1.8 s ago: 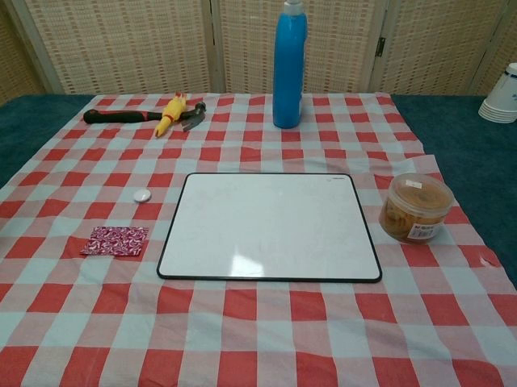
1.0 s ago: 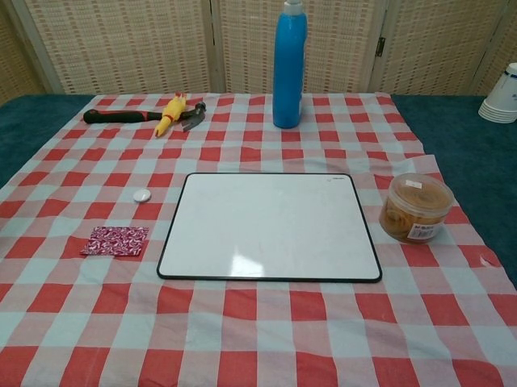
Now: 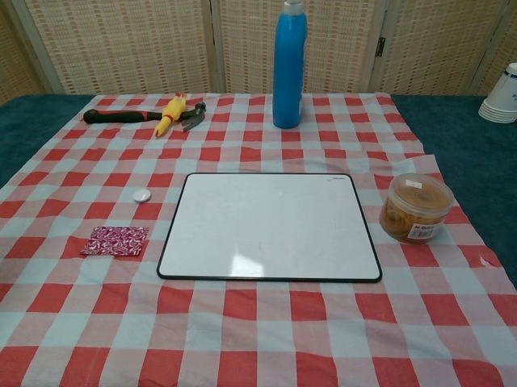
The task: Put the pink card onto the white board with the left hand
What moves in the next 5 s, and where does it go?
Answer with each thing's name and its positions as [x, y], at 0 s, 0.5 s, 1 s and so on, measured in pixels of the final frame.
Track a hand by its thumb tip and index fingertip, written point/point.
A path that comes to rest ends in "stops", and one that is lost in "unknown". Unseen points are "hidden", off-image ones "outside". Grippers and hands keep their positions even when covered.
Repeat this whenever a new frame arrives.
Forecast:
pink patterned card: [115, 241] [115, 241] [115, 241] [115, 241] [115, 241] [115, 241] [115, 242] [118, 232] [153, 212] [222, 201] [258, 208]
left robot hand: outside [59, 236]/[75, 194] [85, 249]/[99, 210] [97, 254]/[111, 214] [103, 254]/[118, 214] [105, 257]/[121, 216] [106, 260]/[118, 224] [109, 249]/[119, 219] [142, 227]/[151, 197] [212, 217]/[218, 185] [248, 224]/[254, 191]

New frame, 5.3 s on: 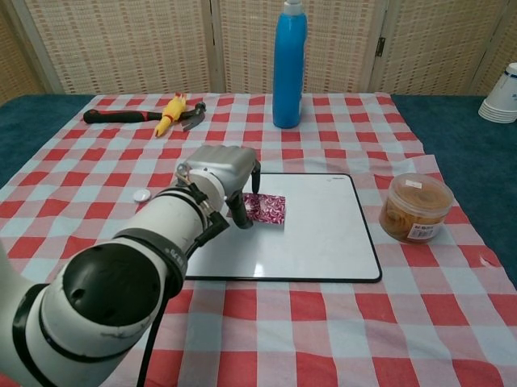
round white magnet: [142, 195] hidden [142, 195] [142, 195] [142, 195] [142, 195] [143, 195] [155, 184] [208, 185] [259, 195] [262, 200]
left robot hand: [249, 224]/[255, 192] [204, 209]/[211, 175] [142, 199]/[150, 171] [137, 205]/[144, 180] [141, 204]/[147, 182] [140, 203]/[145, 185] [140, 203]/[143, 187] [152, 193]/[155, 177] [204, 195]/[207, 177] [254, 206]/[258, 187] [256, 211]/[260, 192]

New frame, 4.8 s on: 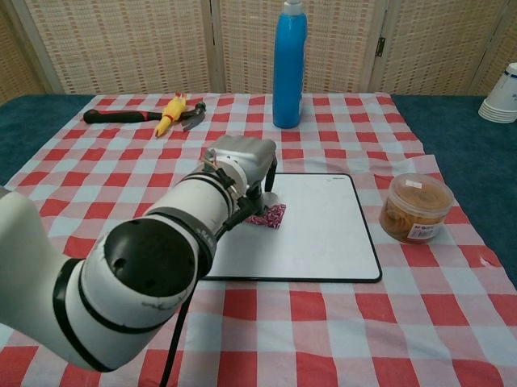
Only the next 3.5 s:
round white magnet: [269, 199] [250, 201] [256, 202] [262, 205] [265, 211] stops
left robot hand: [263, 210]/[267, 191] [245, 212]/[250, 193] [250, 214]/[254, 194] [255, 217]/[259, 198] [261, 218]/[264, 191] [217, 182]/[222, 149] [110, 171]/[124, 102] [17, 215]/[36, 125]

